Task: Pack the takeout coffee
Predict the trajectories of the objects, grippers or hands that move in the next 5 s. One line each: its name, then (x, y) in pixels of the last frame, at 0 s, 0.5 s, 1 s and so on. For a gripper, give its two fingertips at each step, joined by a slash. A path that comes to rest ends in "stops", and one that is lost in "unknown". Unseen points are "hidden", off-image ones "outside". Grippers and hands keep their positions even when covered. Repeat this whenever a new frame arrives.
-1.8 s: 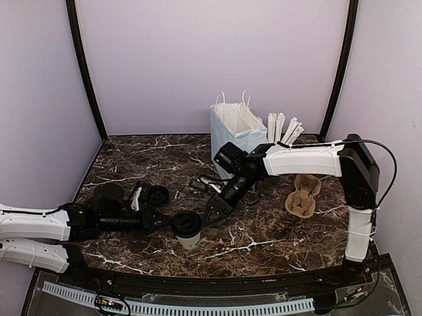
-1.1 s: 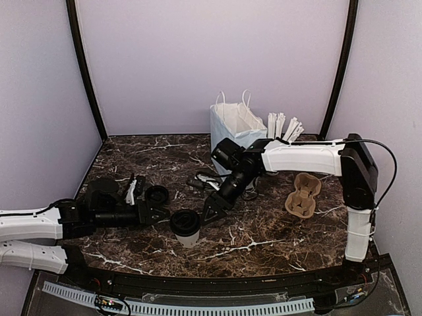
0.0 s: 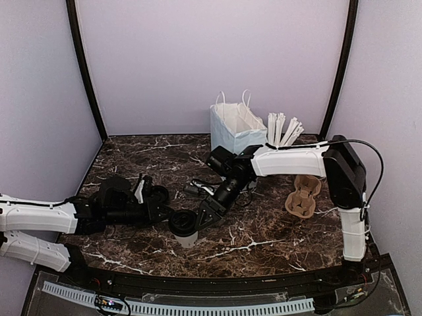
white coffee cup with black lid: (185, 228) (184, 227) (182, 223) stops
robot's left gripper: (171, 214)/(174, 213) (172, 216)/(173, 215) (170, 205)/(173, 204) (172, 192)/(181, 191) (155, 170)/(180, 177) (178, 139)/(204, 133) (197, 98)/(208, 75) (224, 110)/(231, 91) (156, 152)/(182, 157) (165, 171)/(181, 182) (175, 195)/(191, 214)
robot's right gripper: (197, 229)/(203, 225) (198, 227)/(204, 223) (200, 217)/(206, 208) (207, 200)/(210, 186) (277, 145)/(286, 126) (295, 133)/(310, 125) (292, 133)/(306, 129) (294, 134)/(307, 129) (298, 124)/(313, 119) (301, 137)/(316, 128) (301, 142)/(316, 133)

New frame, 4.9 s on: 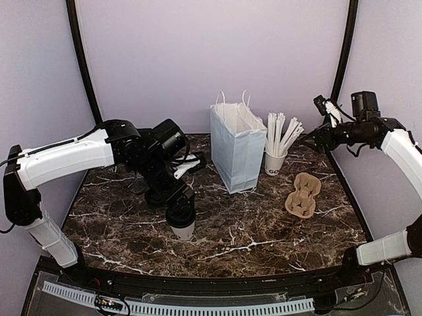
white coffee cup with black lid: (181, 220) (181, 220) (181, 220) (181, 220) (175, 189) (156, 165) (147, 162) (143, 165) (142, 163) (142, 163) hidden
robot's left gripper: (175, 190)/(192, 208) (172, 200)/(189, 219) (174, 203)/(189, 220) (175, 205)/(188, 220) (167, 183)/(182, 195) (148, 144)/(164, 151) (131, 148)/(147, 152) (134, 153)/(150, 157) (130, 146)/(152, 151) (164, 136)/(186, 146) (161, 165)/(181, 172)
robot's right gripper: (301, 140)/(316, 131) (301, 145)/(315, 136) (301, 147)/(315, 137) (301, 147)/(315, 137) (301, 147)/(315, 137) (301, 148)/(315, 138) (299, 150)/(313, 141) (299, 150)/(312, 141) (301, 152)/(314, 142) (296, 158)/(306, 147) (236, 133)/(244, 118)

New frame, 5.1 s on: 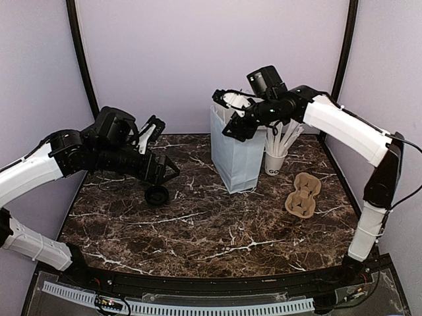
pale blue paper bag: (237, 145) (237, 145) (226, 149) (215, 187) (219, 199) (224, 200) stops
brown cardboard cup carrier: (303, 196) (303, 196) (303, 196) (303, 196) (303, 196) (303, 196) (303, 196) (303, 196) (313, 198) (325, 196) (325, 196)
robot's left gripper: (159, 167)/(179, 173) (158, 173)/(178, 178) (155, 171)/(174, 177) (141, 160)/(162, 168) (148, 154)/(169, 163) (157, 155)/(179, 167) (132, 148)/(154, 152) (132, 158)/(152, 163) (134, 159)/(154, 164) stops
robot's right gripper: (224, 133)/(233, 119) (222, 128)/(226, 123) (221, 138)/(221, 138) (234, 171)/(234, 171) (239, 185)/(235, 171) (279, 171)/(277, 152) (315, 190)/(318, 186) (302, 212)/(303, 212) (321, 212)/(321, 212) (333, 190)/(334, 189) (322, 193)/(327, 188)

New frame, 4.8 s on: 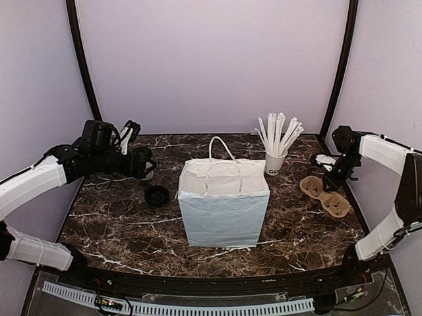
brown cardboard cup carrier: (325, 196) (325, 196) (325, 196) (325, 196) (324, 196) (324, 196) (325, 161) (277, 112) (256, 146) (258, 182) (256, 182)
robot's left gripper: (137, 160)/(156, 165) (138, 161)/(156, 165) (138, 161)/(157, 166) (139, 161)/(157, 166) (139, 161)/(157, 166) (139, 161)/(157, 166) (140, 163)/(158, 168) (142, 165)/(159, 169) (184, 135)/(195, 154) (214, 139)/(220, 159) (218, 143)/(222, 160)
robot's right gripper: (325, 190)/(330, 185) (320, 195)/(325, 191) (324, 196)/(330, 191) (323, 198)/(330, 193) (322, 198)/(328, 194) (323, 197)/(327, 194) (324, 163)/(329, 160) (285, 113)/(286, 108) (257, 127)/(256, 119) (258, 133)/(257, 124) (269, 159)/(265, 143)

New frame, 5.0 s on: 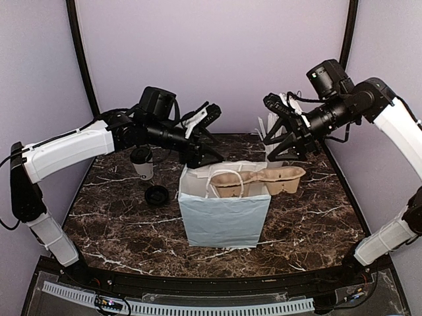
brown cardboard cup carrier: (256, 182) (255, 180) (253, 181) (259, 160) (289, 124) (297, 194) (297, 210) (297, 211) (297, 211) (297, 211) (299, 208)
robot's left gripper: (218, 143)/(222, 160) (215, 140)/(222, 158) (197, 125)/(209, 142) (195, 132)/(208, 147) (185, 130)/(199, 147) (177, 138)/(192, 156) (177, 144)/(191, 162) (174, 150)/(188, 169) (171, 151)/(186, 170) stops
robot's right gripper: (269, 159)/(265, 143) (275, 166)/(270, 150) (285, 182)/(280, 165) (287, 167)/(287, 165) (310, 135)/(310, 134) (315, 203)/(315, 202) (315, 226)/(316, 211) (296, 213)/(300, 207) stops

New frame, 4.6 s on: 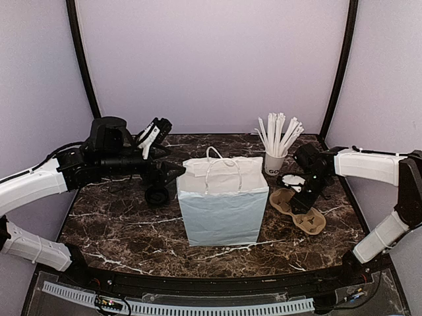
brown cardboard cup carrier: (297, 211) (300, 207) (303, 202) (280, 152) (262, 113) (262, 113) (259, 129) (237, 147) (226, 159) (224, 173) (225, 182)
robot's left gripper: (170, 152)/(185, 170) (170, 152)/(184, 170) (170, 152)/(184, 170) (180, 140)/(192, 159) (209, 136)/(219, 159) (227, 143)/(229, 153) (229, 148)/(229, 148) (230, 142)/(230, 143) (230, 146)/(230, 147) (226, 145)/(226, 146) (222, 142)/(223, 144)
robot's right gripper: (294, 212)/(301, 202) (296, 213)/(301, 206) (300, 206)/(304, 200) (295, 138)/(298, 131) (263, 122)/(262, 113) (266, 120)/(264, 111) (266, 136)/(263, 126) (248, 159)/(243, 148) (232, 160)/(229, 149) (232, 178)/(229, 168) (229, 190)/(226, 180)

